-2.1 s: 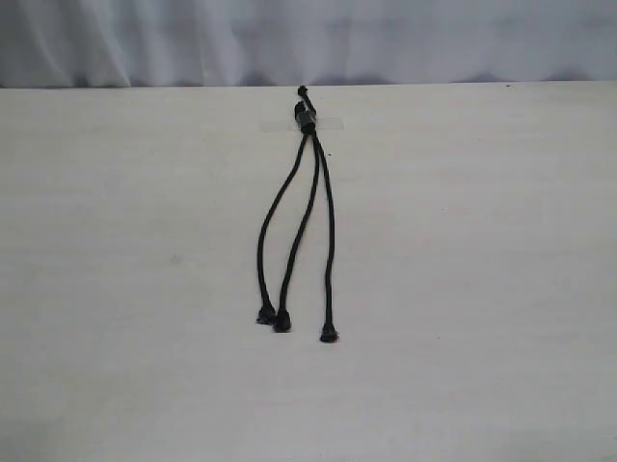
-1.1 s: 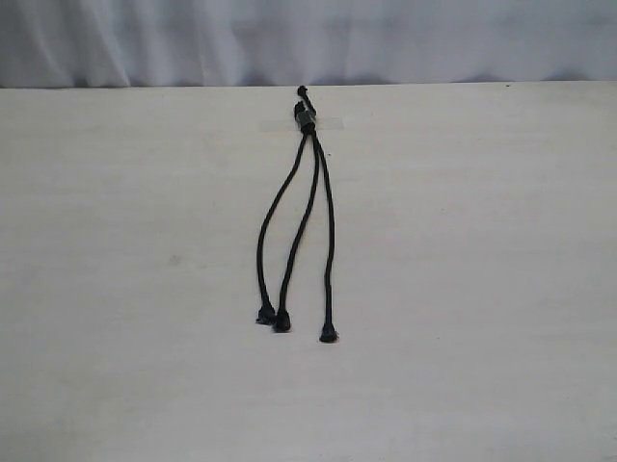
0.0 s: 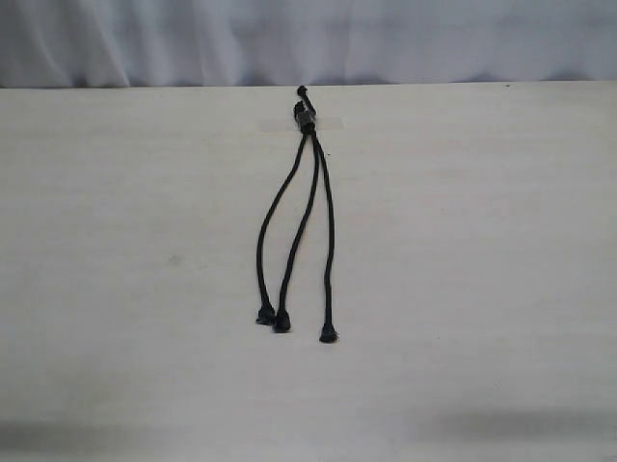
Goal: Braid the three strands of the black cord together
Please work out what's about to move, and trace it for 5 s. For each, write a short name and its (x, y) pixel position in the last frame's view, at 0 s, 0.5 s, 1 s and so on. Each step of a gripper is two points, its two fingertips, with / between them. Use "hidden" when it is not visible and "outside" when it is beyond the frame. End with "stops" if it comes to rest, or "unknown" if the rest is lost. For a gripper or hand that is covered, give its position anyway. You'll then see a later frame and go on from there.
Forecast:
black three-strand cord: (300, 221) (300, 221) (300, 221) (301, 219) (310, 210) (318, 216) (318, 218) (288, 216) (287, 218) (292, 218) (313, 215)
robot's left gripper: outside (6, 233)/(7, 233) (55, 263)/(55, 263) (51, 265)/(52, 265) (53, 261)/(53, 261) (82, 260)/(83, 260) (102, 260)/(102, 260) (83, 293)/(83, 293) (92, 277)/(92, 277) (93, 275)/(94, 275) (90, 281)/(90, 281)
robot's right gripper: outside (473, 233)/(477, 233) (279, 256)/(286, 253) (271, 292)/(296, 282) (313, 228)/(317, 227) (386, 266)/(397, 263) (368, 276)/(388, 269) (206, 248)/(220, 249) (250, 265)/(286, 253) (276, 286)/(280, 284) (371, 248)/(374, 247)

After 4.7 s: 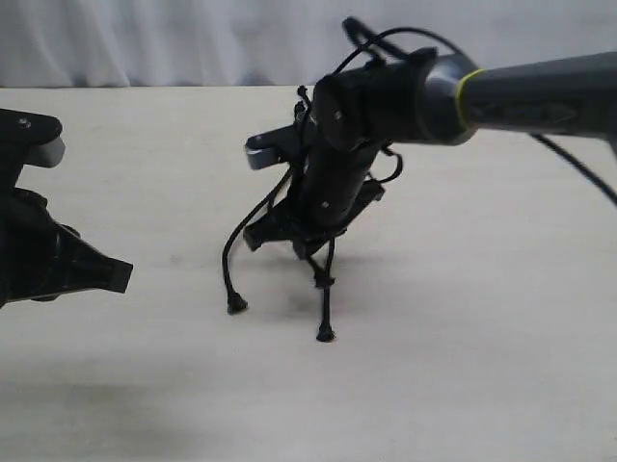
black three-strand cord: (295, 212) (325, 218) (326, 218) (327, 218) (326, 213) (314, 208) (322, 214) (330, 217) (335, 219) stops
robot's left gripper: (93, 275)/(94, 275) (97, 291)/(98, 291) (244, 259)/(244, 259) (321, 254)/(350, 271) (329, 284)/(333, 287) (268, 208)/(269, 209) (280, 270)/(282, 271) (298, 256)/(329, 266) (217, 158)/(252, 166) (196, 237)/(232, 246) (200, 234)/(236, 241)
robot's right gripper: (298, 256)/(302, 255) (401, 269)/(408, 268) (411, 206)/(458, 209) (484, 223)/(537, 235) (486, 236)/(538, 247) (482, 234)/(535, 246) (478, 232)/(530, 244) (444, 224)/(492, 233) (356, 284)/(399, 269) (370, 302)/(374, 299) (432, 255)/(435, 254)

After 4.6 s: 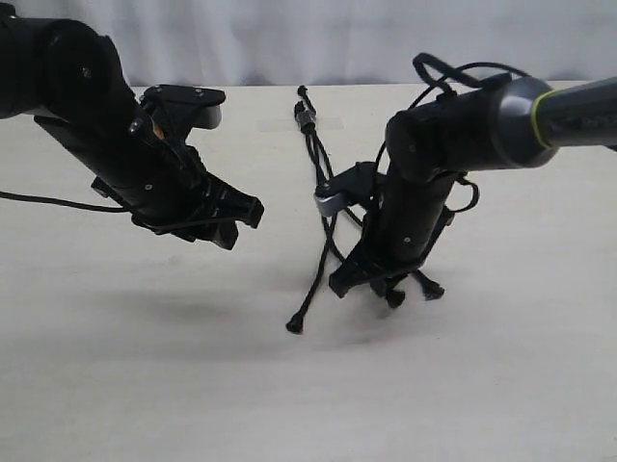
robot's left gripper: (198, 236)/(234, 243) (200, 234)/(236, 242) (201, 232)/(237, 239) (202, 231)/(238, 238) (195, 249)/(231, 257) (188, 238)/(224, 246) (119, 210)/(120, 210) outside outside outside outside
robot's right gripper: (378, 291)/(381, 289) (432, 263)/(436, 262) (382, 303)/(385, 302) (405, 278)/(408, 277) (373, 313)/(376, 312) (413, 254)/(445, 250) (537, 241)/(542, 240) outside outside outside outside

